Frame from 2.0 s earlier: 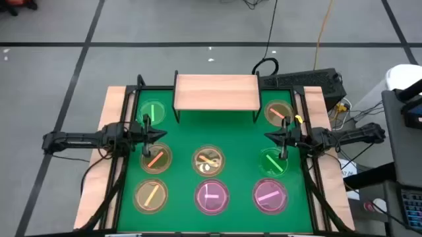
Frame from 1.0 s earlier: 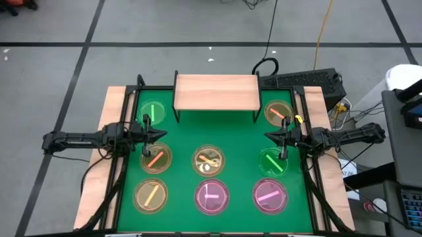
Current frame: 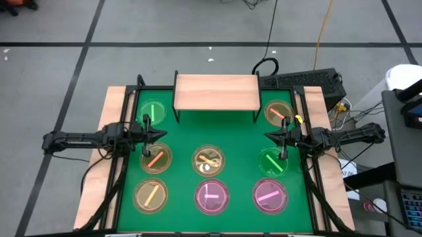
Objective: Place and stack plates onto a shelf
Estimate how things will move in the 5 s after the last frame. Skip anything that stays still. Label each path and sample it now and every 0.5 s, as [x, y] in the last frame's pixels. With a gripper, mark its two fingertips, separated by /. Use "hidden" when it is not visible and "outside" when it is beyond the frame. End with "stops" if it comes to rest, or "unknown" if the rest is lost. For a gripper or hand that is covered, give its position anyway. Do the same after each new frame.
robot's right gripper: [264, 136]/[264, 136] [264, 136]/[264, 136] [264, 136]/[264, 136] [264, 136]/[264, 136] [269, 130]/[269, 130] [261, 134]/[261, 134] [241, 141]/[241, 140] [229, 165]/[228, 159] [225, 170]/[223, 163] [222, 170]/[221, 163] [219, 170]/[218, 165]

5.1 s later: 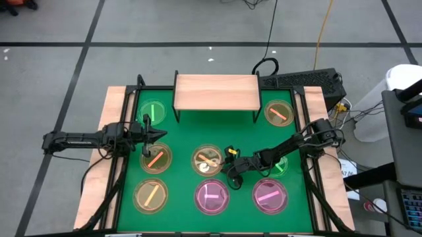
translucent orange plate: [207, 160] [217, 149] [221, 128] [234, 94] [238, 92] stops
robot's right gripper: [219, 170]/[218, 165] [218, 165]/[218, 165] [221, 145]/[221, 145] [232, 103]/[232, 103] [231, 101]/[231, 101] [228, 103]/[228, 103] [228, 102]/[230, 98] [244, 125]/[245, 122] [248, 132]/[249, 128] stops

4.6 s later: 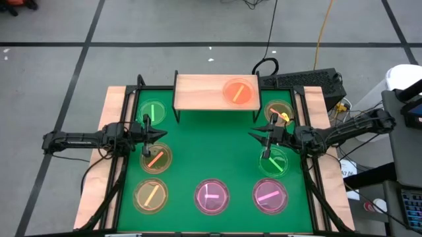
robot's left gripper: [167, 133]/[167, 133] [164, 130]/[164, 130] [178, 143]/[178, 143] [193, 166]/[193, 166] [196, 175]/[195, 178] [202, 176]/[203, 179] [201, 175]/[202, 178] [197, 182]/[198, 185] [199, 183]/[199, 186] [201, 186]/[201, 189] [200, 187]/[201, 190]

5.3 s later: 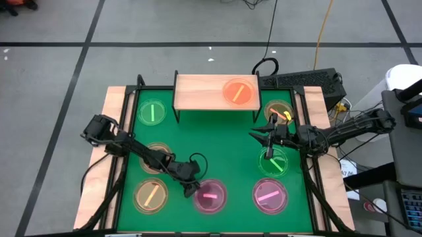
translucent pink plate: [210, 196] [210, 195] [210, 195] [210, 195] [210, 195] [211, 195] [211, 197] [211, 199] [218, 185] [227, 139] [233, 101]
robot's left gripper: [199, 186]/[200, 188] [200, 183]/[201, 186] [197, 181]/[198, 184] [197, 181]/[198, 183] [197, 182]/[198, 184] [198, 183]/[199, 186] [199, 184]/[199, 186] [200, 185]/[200, 186] [209, 175]/[209, 175] [219, 122]/[219, 122] [224, 82]/[224, 82]
robot's right gripper: [250, 132]/[250, 129] [250, 132]/[250, 129] [250, 132]/[250, 129] [250, 132]/[250, 129] [250, 132]/[250, 129] [250, 132]/[250, 129] [249, 133]/[250, 129] [249, 133]/[250, 129] [253, 134]/[254, 130] [274, 135]/[274, 131] [271, 133]/[272, 129]

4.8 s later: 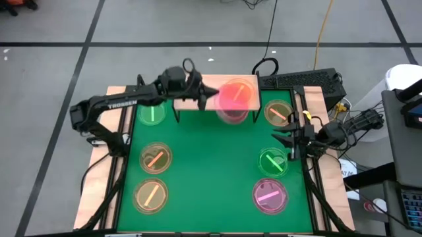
translucent pink plate: [232, 104] [235, 98] [238, 91] [239, 88] [239, 86] [239, 90] stops
robot's left gripper: [218, 91]/[218, 91] [228, 83]/[228, 83] [229, 81]/[229, 81] [225, 78]/[225, 78] [225, 77]/[225, 77] [226, 78]/[227, 79] [221, 88]/[221, 91] [201, 116]/[201, 119] [199, 125]/[199, 128] stops
robot's right gripper: [272, 134]/[272, 130] [271, 133]/[272, 129] [271, 133]/[271, 129] [271, 133]/[271, 129] [271, 133]/[271, 129] [271, 133]/[271, 129] [271, 133]/[271, 129] [271, 133]/[271, 129] [273, 120]/[274, 116] [262, 122]/[264, 119] [265, 134]/[267, 132]

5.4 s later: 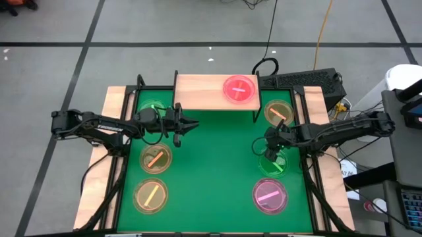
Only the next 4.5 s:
translucent green plate: [273, 162] [272, 161] [271, 159] [271, 158] [271, 158] [272, 156] [273, 154] [271, 152] [246, 149] [237, 112]
robot's right gripper: [265, 145]/[266, 143] [268, 150]/[270, 148] [266, 146]/[268, 143] [256, 159]/[257, 156] [259, 173]/[260, 170] [258, 169]/[259, 166] [262, 166]/[263, 163] [265, 164]/[265, 163] [244, 165]/[244, 165] [231, 125]/[231, 125]

